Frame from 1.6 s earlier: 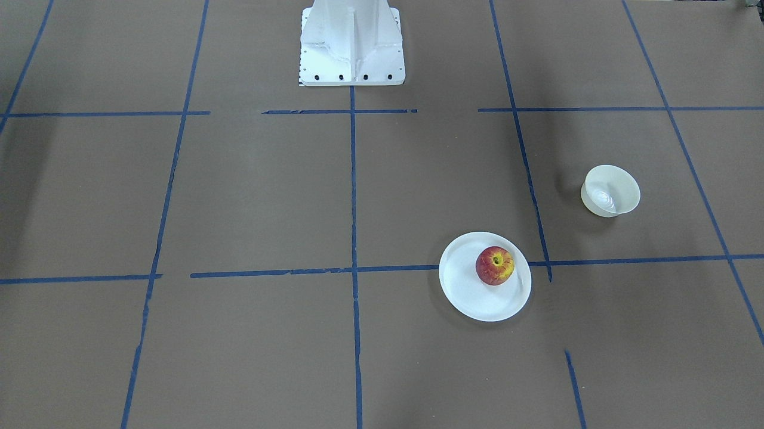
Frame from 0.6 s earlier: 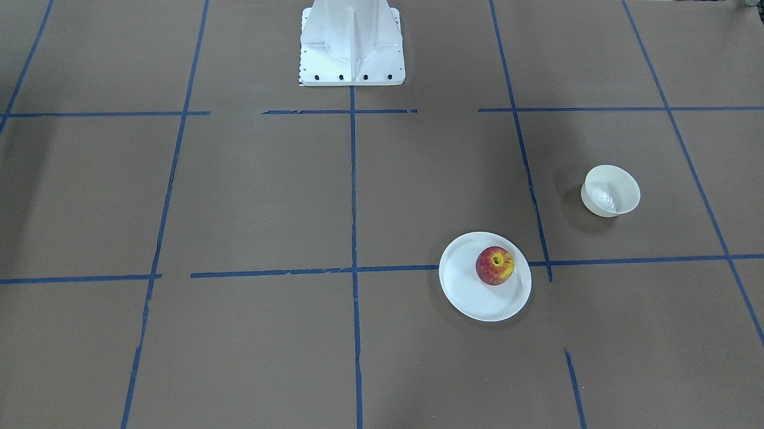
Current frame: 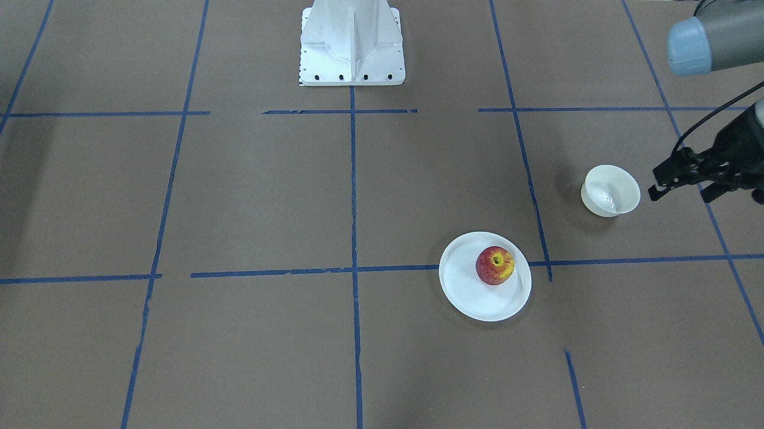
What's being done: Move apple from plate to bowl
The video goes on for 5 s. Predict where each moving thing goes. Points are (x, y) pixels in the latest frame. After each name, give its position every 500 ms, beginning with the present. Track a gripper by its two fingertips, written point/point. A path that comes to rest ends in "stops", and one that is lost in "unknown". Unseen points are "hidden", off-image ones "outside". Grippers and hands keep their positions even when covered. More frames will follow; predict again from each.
red-yellow apple: (495, 266) (495, 266) (495, 266) (495, 266) (495, 266) (495, 266) (495, 266) (503, 260) (540, 234) (576, 207) (605, 189)
robot's left gripper: (706, 198)/(656, 196) (593, 227)/(547, 229) (544, 247)/(502, 253) (521, 251)/(479, 258) (519, 259)/(478, 265) (514, 257)/(474, 264) (515, 264)/(474, 270) (511, 266)/(476, 272) (534, 264)/(500, 269) (589, 211)/(554, 212) (632, 181)/(600, 181)

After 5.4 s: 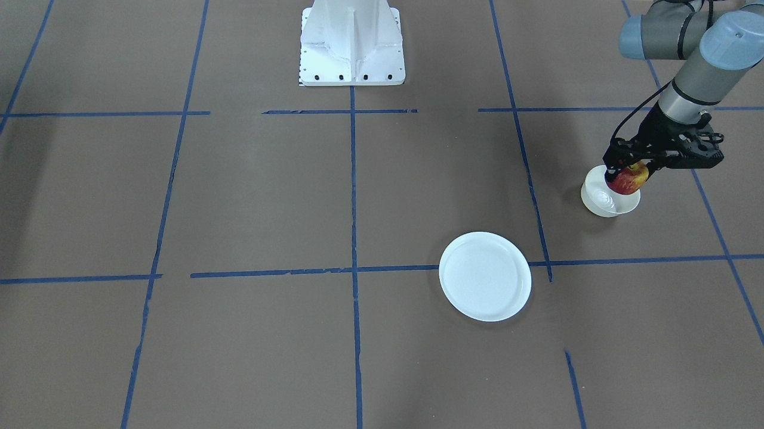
red-yellow apple: (627, 176) (624, 180) (616, 183) (611, 186) stops
robot's left gripper: (641, 180)/(610, 181) (638, 184)/(608, 184) (628, 185)/(598, 186) (627, 189)/(593, 189) (631, 189)/(592, 187) (664, 187)/(619, 182) (743, 186)/(690, 178) outside outside outside outside

